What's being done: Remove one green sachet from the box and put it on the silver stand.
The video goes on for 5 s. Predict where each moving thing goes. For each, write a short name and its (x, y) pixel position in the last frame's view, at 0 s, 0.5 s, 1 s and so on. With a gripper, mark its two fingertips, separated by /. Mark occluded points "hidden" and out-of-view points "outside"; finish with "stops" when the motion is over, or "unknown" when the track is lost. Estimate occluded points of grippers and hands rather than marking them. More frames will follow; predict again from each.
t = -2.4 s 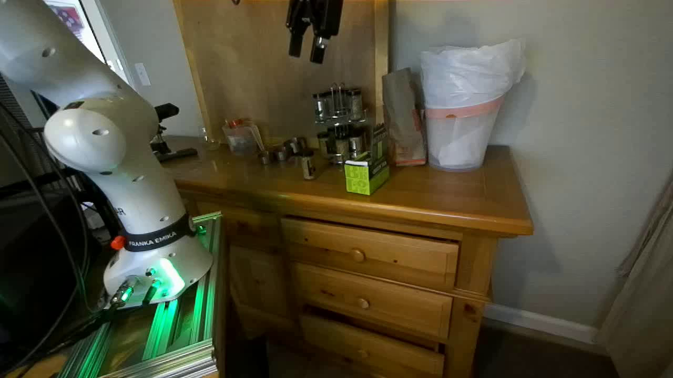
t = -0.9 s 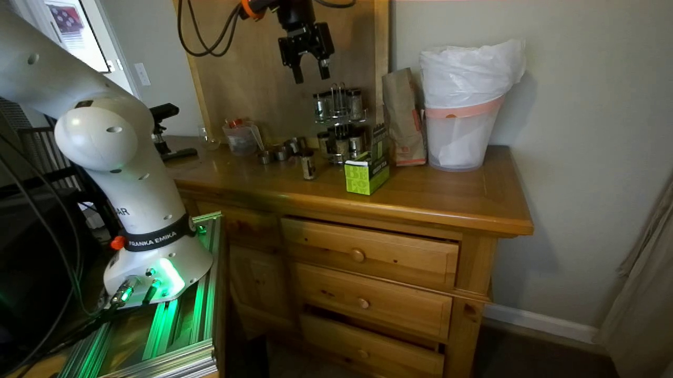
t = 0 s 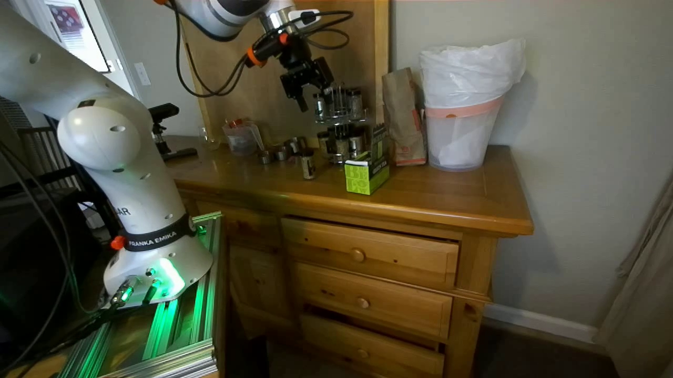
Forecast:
gripper: (330, 104)/(307, 111) (335, 131)/(315, 141) (335, 140)/(315, 149) (344, 146)/(327, 154) (359, 149)/(344, 156) (368, 158)/(355, 162) (373, 160)/(361, 163) (373, 160)/(360, 164) (373, 158)/(361, 163) (370, 157)/(358, 162) (363, 160)/(363, 160)

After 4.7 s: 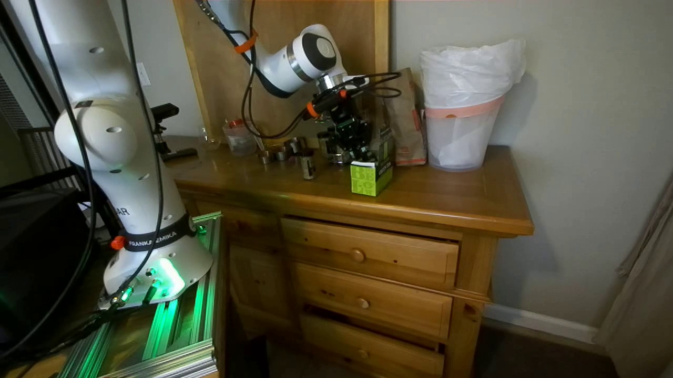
green sachet: (370, 162) (371, 161) (368, 142) (344, 123) (316, 97) (311, 88) (312, 93) (315, 100) (319, 104) (322, 107) (323, 111)
gripper: (367, 159)/(361, 161) (364, 159)/(363, 160) (365, 135)/(365, 135) (335, 118)/(334, 118) (309, 91)/(309, 91) (308, 82)/(308, 82) (308, 89)/(308, 89) (308, 95)/(308, 95) (312, 97)/(311, 97) (314, 102)/(313, 102) (320, 92)/(306, 94)

